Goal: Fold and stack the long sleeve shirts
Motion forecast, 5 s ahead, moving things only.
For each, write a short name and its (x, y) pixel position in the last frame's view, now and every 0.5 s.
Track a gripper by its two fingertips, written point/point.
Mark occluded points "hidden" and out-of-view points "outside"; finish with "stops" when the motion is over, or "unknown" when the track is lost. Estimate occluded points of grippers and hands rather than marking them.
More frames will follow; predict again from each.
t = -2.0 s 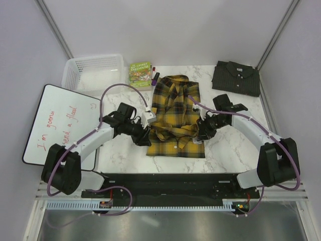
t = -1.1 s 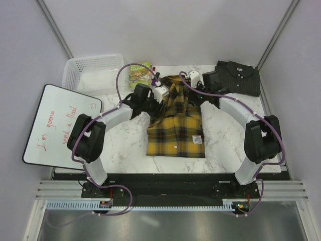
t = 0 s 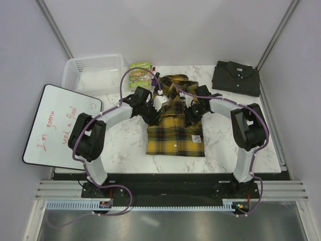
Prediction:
yellow plaid shirt: (176, 117) (176, 117) (175, 117) (175, 116) (175, 116) (175, 116) (174, 115) (174, 115) (174, 118) (176, 125) (176, 127)
robot's left gripper: (156, 121)/(158, 124) (156, 122)/(158, 125) (160, 118)/(160, 118) (157, 116)/(157, 117) (158, 117)/(163, 125) (164, 149)/(169, 148) (157, 142)/(161, 140) (162, 125)/(167, 123) (155, 130)/(161, 129) (142, 122)/(148, 141) (161, 157)/(157, 172)
robot's right gripper: (185, 126)/(186, 126) (185, 126)/(186, 126) (185, 126)/(186, 125) (185, 125)/(186, 124) (182, 122)/(187, 120) (179, 148)/(183, 150) (188, 138)/(191, 141) (179, 118)/(182, 119) (181, 129)/(184, 129) (170, 121)/(173, 119) (170, 132)/(172, 130)

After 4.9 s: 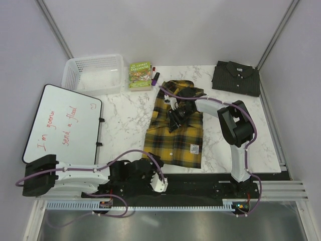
yellow plaid shirt: (176, 127) (176, 127) (176, 127) (175, 127) (177, 136) (176, 140) (175, 146) (173, 154) stops
robot's left gripper: (160, 157)/(156, 173) (167, 156)/(163, 170) (167, 154)/(164, 167) (168, 158)/(167, 162) (171, 169)/(171, 169) (169, 175)/(169, 175) (173, 136)/(173, 136) (172, 144)/(172, 144) (170, 149)/(170, 150) (171, 137)/(170, 144) (174, 141)/(172, 149)
robot's right gripper: (170, 132)/(172, 130) (170, 132)/(172, 131) (170, 132)/(171, 131) (169, 134)/(170, 133) (169, 141)/(172, 139) (175, 117)/(178, 114) (173, 130)/(176, 127) (173, 140)/(176, 137) (177, 130)/(180, 127) (178, 120)/(181, 117) (176, 117)/(179, 114)

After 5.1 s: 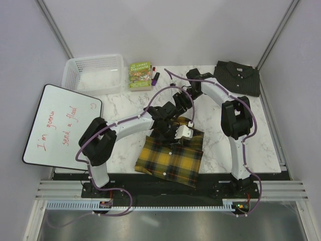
yellow plaid shirt: (171, 155) (171, 155) (171, 155) (172, 153) (173, 145) (173, 140) (173, 138) (172, 130) (172, 127) stops
robot's left gripper: (174, 142)/(173, 149) (173, 143)/(172, 146) (172, 142)/(171, 148) (174, 139)/(174, 139) (174, 123)/(174, 123) (174, 119)/(174, 119) (176, 116)/(176, 116) (172, 107)/(172, 112) (149, 88)/(158, 98) (145, 103)/(153, 106) (151, 107)/(151, 107)
robot's right gripper: (176, 116)/(179, 113) (180, 122)/(182, 120) (180, 124)/(180, 123) (179, 125)/(179, 125) (179, 125)/(179, 125) (179, 125)/(179, 125) (179, 124)/(179, 124) (177, 111)/(177, 111) (182, 86)/(190, 79) (192, 107)/(199, 105) (194, 110)/(194, 110)

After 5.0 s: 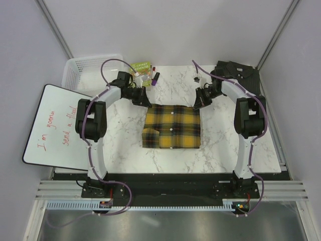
yellow plaid shirt: (172, 127) (173, 126) (173, 126) (172, 127) (173, 127) (173, 128) (173, 128) (173, 127) (174, 132) (169, 138) (169, 138)
robot's left gripper: (151, 107)/(151, 107) (150, 109)/(150, 109) (152, 106)/(158, 108) (155, 141)/(162, 137) (157, 136)/(162, 136) (155, 146)/(161, 142) (160, 119)/(165, 120) (157, 118)/(163, 113) (151, 131)/(155, 128) (134, 138)/(141, 131) (138, 137)/(143, 132)
robot's right gripper: (194, 110)/(194, 110) (192, 110)/(194, 109) (189, 97)/(197, 95) (181, 139)/(187, 144) (186, 142)/(190, 142) (185, 149)/(189, 153) (183, 119)/(187, 120) (178, 109)/(184, 113) (161, 124)/(166, 115) (164, 125)/(166, 113) (165, 138)/(169, 131)

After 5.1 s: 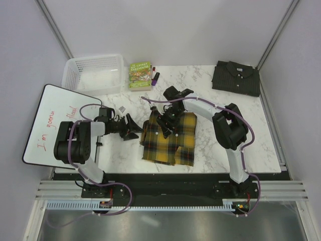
yellow plaid shirt: (169, 138) (169, 138) (169, 138) (169, 138) (169, 138) (169, 138) (169, 138) (169, 139) (169, 140) (169, 140) (160, 125)
robot's left gripper: (139, 137)/(144, 131) (143, 135)/(146, 130) (142, 136)/(146, 131) (133, 133)/(137, 127) (132, 136)/(136, 130) (132, 137)/(136, 131) (136, 139)/(141, 134) (143, 134)/(147, 130) (150, 135)/(154, 131) (155, 135)/(155, 135) (149, 129)/(149, 129)
robot's right gripper: (165, 138)/(169, 131) (165, 137)/(169, 131) (163, 132)/(167, 127) (148, 126)/(150, 125) (145, 130)/(148, 131) (143, 128)/(147, 129) (144, 130)/(144, 130) (143, 128)/(143, 128) (143, 126)/(143, 126) (145, 126)/(147, 127) (162, 105)/(170, 106)

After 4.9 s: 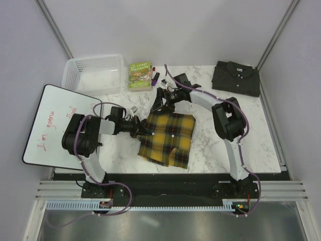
yellow plaid shirt: (167, 139) (137, 81) (150, 108) (161, 127) (162, 130) (161, 131) (165, 131) (167, 131) (164, 131) (163, 131) (167, 128)
robot's left gripper: (151, 134)/(151, 134) (140, 78)/(140, 78) (157, 119)/(157, 119) (174, 138)/(177, 143) (174, 117)/(179, 124) (144, 124)/(147, 127) (152, 150)/(153, 153) (159, 121)/(163, 127) (151, 125)/(155, 128) (152, 128)/(156, 131) (154, 135)/(159, 139)
robot's right gripper: (152, 111)/(159, 114) (190, 91)/(199, 90) (213, 97)/(221, 99) (213, 107)/(220, 111) (208, 117)/(215, 122) (195, 128)/(197, 130) (182, 108)/(183, 108) (203, 81)/(212, 79) (202, 134)/(207, 136) (194, 140)/(194, 140) (189, 107)/(193, 107)

